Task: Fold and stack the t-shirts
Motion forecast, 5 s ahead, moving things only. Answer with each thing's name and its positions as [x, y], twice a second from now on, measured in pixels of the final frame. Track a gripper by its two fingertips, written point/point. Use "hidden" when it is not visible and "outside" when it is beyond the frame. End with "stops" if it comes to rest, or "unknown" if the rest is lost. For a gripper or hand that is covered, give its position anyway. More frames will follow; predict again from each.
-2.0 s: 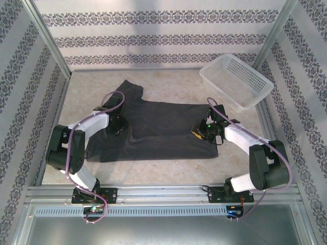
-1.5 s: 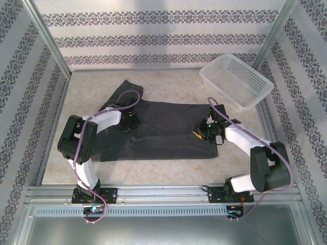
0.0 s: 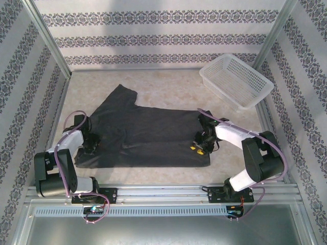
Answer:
dark grey t-shirt: [141, 133] [138, 137] [138, 137] [138, 137] [138, 137] [138, 137] [138, 137] [138, 137] [138, 140] [138, 146] [138, 150]
robot's left gripper: [95, 151]/[98, 145] [88, 134]/[92, 129] [104, 99]/[109, 94] [112, 89]/[119, 85] [117, 90]/[122, 88] [120, 93]/[120, 93] [119, 89]/[119, 89] [118, 92]/[118, 92] [107, 103]/[107, 103] [87, 126]/[87, 125] [83, 151]/[83, 151]
robot's right gripper: [194, 149]/[198, 152] [190, 143]/[196, 147] [185, 109]/[191, 112] [186, 112]/[191, 116] [188, 112]/[193, 116] [201, 113]/[206, 117] [200, 115]/[204, 118] [202, 117]/[202, 117] [203, 113]/[203, 113] [205, 124]/[205, 124] [203, 139]/[204, 139]

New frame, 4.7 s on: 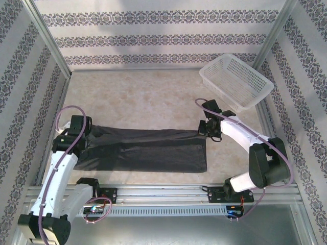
dark grey t-shirt: [138, 150] [138, 150] [138, 150] [138, 151] [139, 150] [139, 149] [142, 132] [143, 126] stops
robot's left gripper: [83, 141]/[83, 141] [82, 153]/[82, 153] [84, 155]/[84, 155] [85, 154]/[85, 154] [84, 141]/[90, 134] [101, 136]/[104, 133] [107, 124]/[110, 119] [105, 119]/[111, 113] [116, 129]/[119, 127] [127, 131]/[127, 131] [134, 141]/[138, 137]
robot's right gripper: [205, 133]/[205, 133] [204, 140]/[207, 140] [202, 136]/[205, 138] [201, 149]/[202, 149] [199, 143]/[201, 145] [192, 145]/[194, 147] [192, 119]/[194, 121] [179, 100]/[184, 103] [165, 109]/[170, 113] stops

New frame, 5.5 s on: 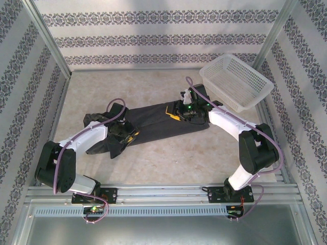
robot's left gripper: [133, 137]/[137, 134] [135, 143]/[139, 139] [107, 138]/[109, 134] [101, 141]/[104, 137] [100, 139]/[103, 135] [98, 142]/[103, 136] [102, 139]/[104, 136] [103, 137]/[103, 137] [98, 124]/[98, 124] [95, 120]/[96, 120] [90, 131]/[94, 126]
robot's right gripper: [166, 112]/[171, 115] [166, 112]/[171, 115] [157, 119]/[161, 121] [152, 120]/[156, 123] [151, 119]/[156, 122] [151, 120]/[155, 122] [151, 120]/[155, 122] [151, 120]/[156, 122] [154, 117]/[158, 120] [156, 118]/[160, 120] [184, 106]/[186, 107]

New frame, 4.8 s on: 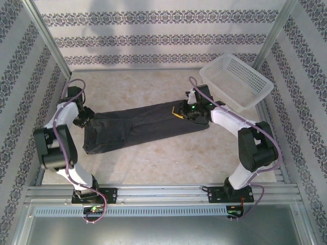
dark grey t-shirt: [143, 126] [143, 126] [146, 122] [166, 119] [167, 120] [167, 120] [167, 120] [165, 123] [162, 125] [161, 120] [160, 113]
robot's left gripper: [85, 124]/[90, 119] [112, 147]/[115, 142] [109, 136]/[111, 131] [138, 94]/[140, 90] [141, 94]/[145, 89] [143, 146]/[148, 142] [152, 171]/[160, 167] [160, 169]/[160, 169] [151, 175]/[151, 175] [147, 146]/[147, 145] [146, 116]/[146, 116]
robot's right gripper: [173, 112]/[175, 113] [189, 103]/[191, 104] [193, 122]/[196, 122] [184, 155]/[187, 156] [176, 145]/[182, 150] [195, 159]/[202, 162] [193, 162]/[199, 164] [192, 164]/[193, 164] [185, 170]/[186, 170] [180, 145]/[180, 145] [175, 114]/[175, 115]

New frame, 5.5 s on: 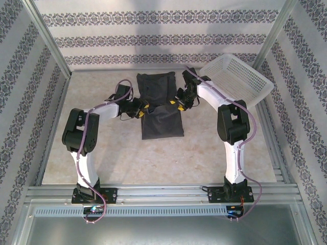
dark grey t-shirt: [160, 106] [160, 106] [160, 106] [159, 100] [158, 94] [157, 105] [156, 116] [156, 114] [156, 109] [155, 103] [155, 103]
robot's left gripper: [144, 112]/[148, 106] [140, 139]/[145, 132] [145, 139]/[148, 136] [147, 135]/[148, 134] [146, 128]/[146, 127] [142, 122]/[142, 122] [140, 155]/[140, 155] [137, 120]/[137, 120] [137, 89]/[139, 84] [142, 112]/[145, 104] [158, 126]/[161, 116]
robot's right gripper: [173, 103]/[179, 108] [181, 121]/[188, 126] [176, 132]/[182, 136] [178, 133]/[185, 137] [179, 124]/[179, 124] [178, 119]/[178, 119] [180, 153]/[180, 153] [176, 114]/[176, 114] [168, 76]/[172, 80] [179, 95]/[185, 100] [187, 118]/[193, 123]

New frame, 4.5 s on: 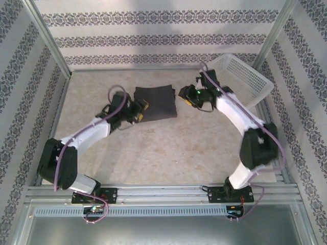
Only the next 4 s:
dark grey t-shirt: [155, 103] [155, 103] [151, 101] [131, 98] [107, 94] [88, 91] stops
robot's left gripper: [142, 113]/[146, 105] [158, 126]/[161, 116] [161, 114]/[161, 114] [108, 105]/[108, 104] [93, 104]/[94, 101] [82, 111]/[89, 96] [79, 137]/[96, 129] [90, 120]/[108, 117] [91, 115]/[109, 112]
robot's right gripper: [180, 96]/[186, 101] [187, 118]/[193, 123] [189, 119]/[195, 124] [188, 119]/[194, 124] [184, 112]/[189, 117] [196, 105]/[208, 115] [217, 124]/[236, 127] [216, 112]/[234, 114] [214, 111]/[232, 112]

